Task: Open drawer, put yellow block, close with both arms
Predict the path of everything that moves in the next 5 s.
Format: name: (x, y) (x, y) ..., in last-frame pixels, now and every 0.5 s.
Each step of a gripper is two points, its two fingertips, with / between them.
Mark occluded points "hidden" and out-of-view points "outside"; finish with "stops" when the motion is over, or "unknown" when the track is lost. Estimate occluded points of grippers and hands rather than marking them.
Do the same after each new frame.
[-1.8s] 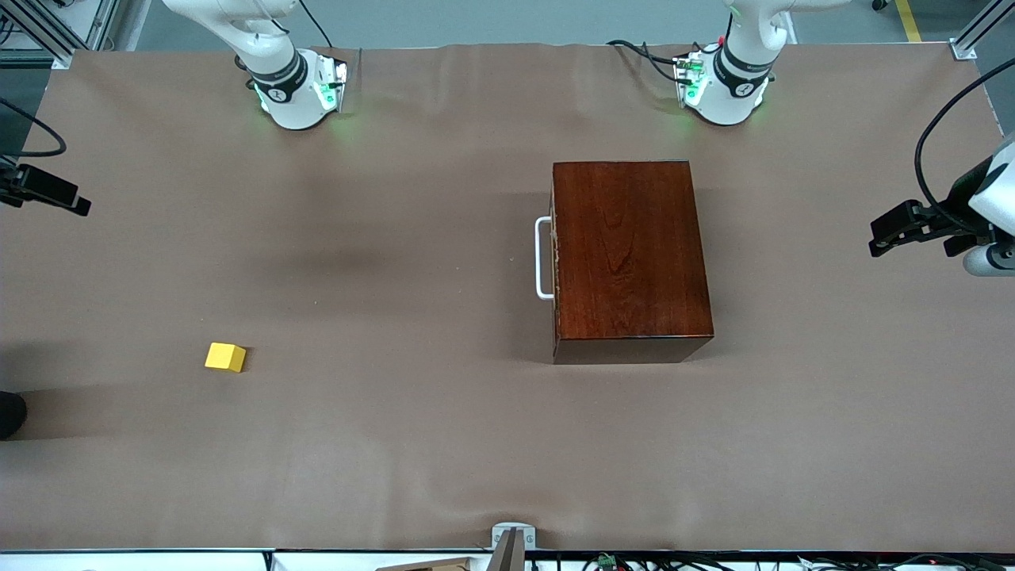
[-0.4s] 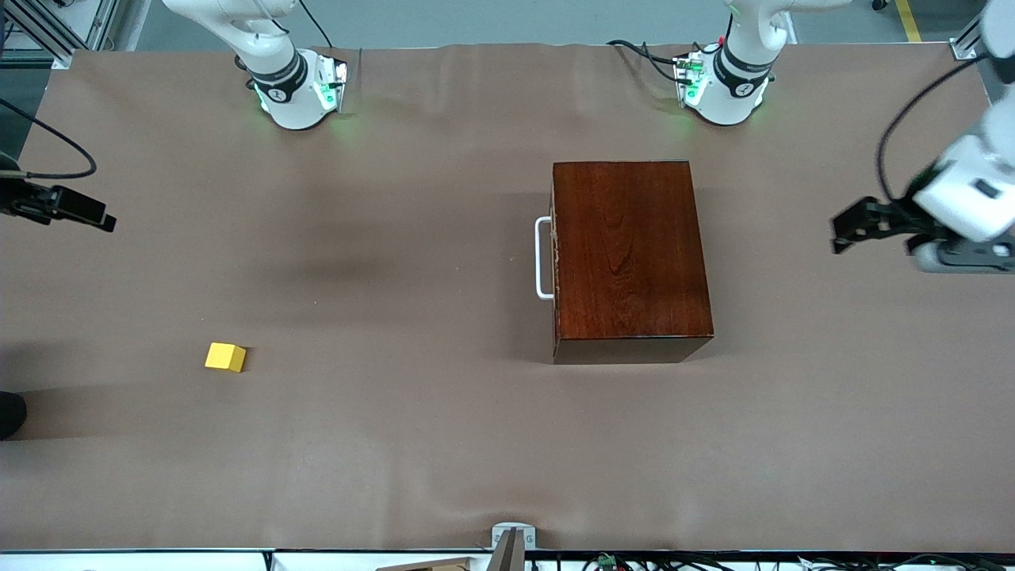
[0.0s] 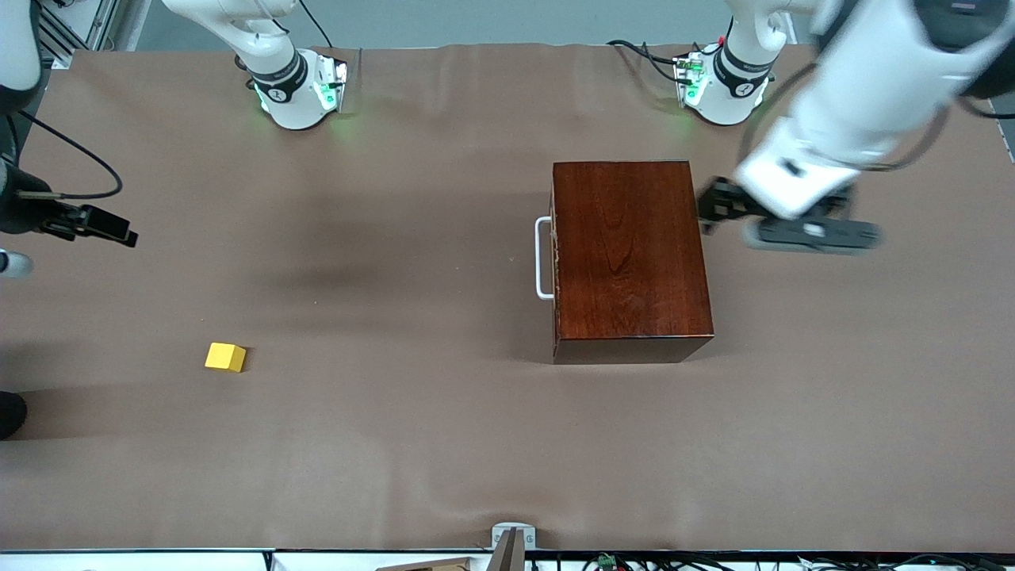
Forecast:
wooden drawer with white handle: (619, 260) (619, 260) (619, 260) (619, 260) (619, 260) (619, 260) (619, 260) (610, 260) (595, 260) (582, 260) (570, 260)
robot's left gripper: (704, 229)/(769, 233) (552, 206)/(611, 212) (473, 227)/(525, 227) (479, 246)/(526, 245) (490, 258)/(535, 257) (496, 263)/(540, 262) (498, 264)/(541, 263) (487, 265)/(530, 265) (472, 265)/(516, 265) (458, 261)/(502, 262) (445, 259)/(490, 260)
robot's right gripper: (78, 235)/(134, 241) (118, 248)/(172, 252) (129, 257)/(181, 260) (143, 278)/(193, 280) (164, 312)/(211, 314) (165, 321)/(209, 326) (179, 332)/(221, 339) (193, 342)/(234, 349) (200, 346)/(241, 353) (207, 352)/(247, 359) (213, 355)/(243, 360)

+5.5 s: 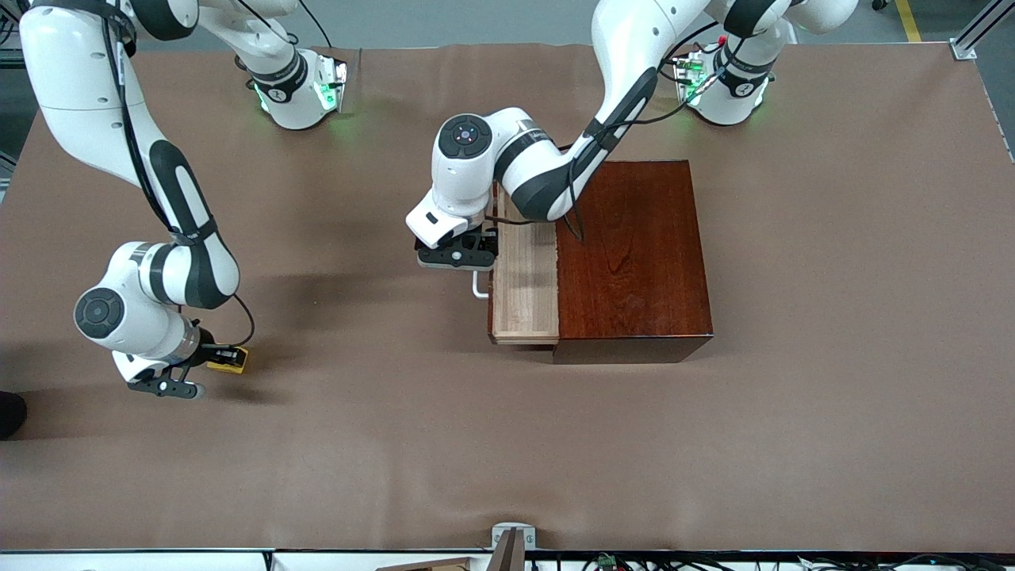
yellow block: (227, 358) (220, 363) (206, 365) (195, 365) (216, 352) (267, 332) (342, 308) (425, 282) (478, 277) (493, 276) (507, 273)
robot's left gripper: (432, 256)/(476, 259) (425, 254)/(470, 258) (419, 253)/(464, 256) (405, 245)/(452, 248) (399, 226)/(450, 227) (544, 213)/(605, 212) (737, 208)/(804, 212) (827, 200)/(895, 200) (824, 203)/(891, 203) (822, 205)/(888, 205) (818, 206)/(883, 206)
robot's right gripper: (214, 358)/(238, 362) (207, 364)/(232, 363) (187, 371)/(214, 364) (177, 371)/(204, 356) (194, 361)/(218, 340) (247, 345)/(262, 317) (349, 318)/(354, 288) (423, 293)/(422, 264) (477, 288)/(473, 260) (497, 284)/(492, 258) (509, 282)/(504, 257)

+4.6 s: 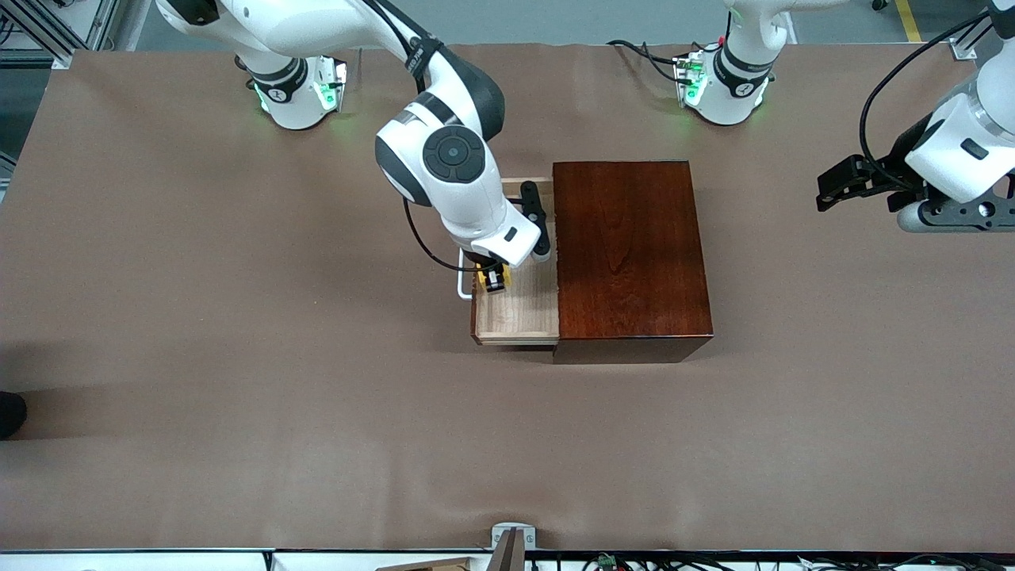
yellow block: (495, 276) (509, 272) stops
robot's left gripper: (822, 206)/(888, 206) (817, 206)/(883, 206) (811, 205)/(876, 206) (810, 207)/(876, 208) (812, 212)/(878, 213) (807, 214)/(874, 215) (703, 189)/(769, 205) (561, 138)/(619, 163) (451, 135)/(492, 168) (435, 191)/(445, 234) (461, 224)/(462, 266)
robot's right gripper: (498, 284)/(493, 258) (511, 281)/(506, 256) (522, 277)/(517, 252) (521, 286)/(514, 245) (517, 288)/(512, 245) (429, 308)/(446, 260) (244, 353)/(289, 309) (146, 324)/(208, 295) (54, 247)/(124, 233) (52, 202)/(123, 200) (50, 202)/(115, 202)

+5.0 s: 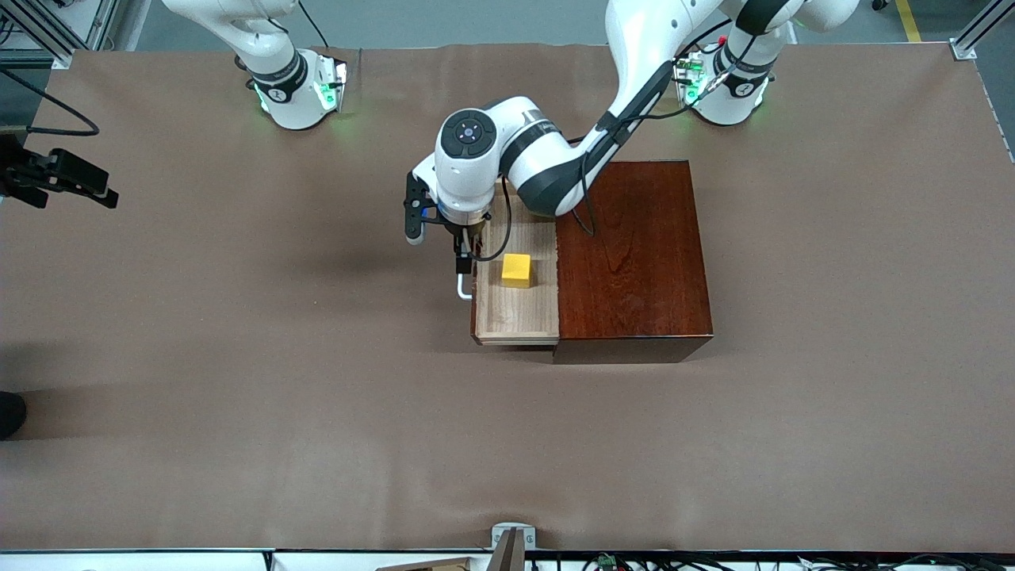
yellow block: (515, 271) (531, 270) (554, 270) hidden hidden hidden hidden hidden hidden hidden hidden
wooden drawer with white handle: (541, 260) (556, 260) (580, 260) (607, 260) (619, 260) stops
robot's left gripper: (461, 224)/(462, 265) (479, 228)/(477, 269) (505, 229)/(504, 270) (541, 234)/(540, 276) (550, 235)/(549, 277) (531, 244)/(535, 285) (561, 232)/(595, 275) (776, 250)/(845, 282) (847, 230)/(920, 242) (831, 215)/(900, 217) (856, 213)/(924, 211)

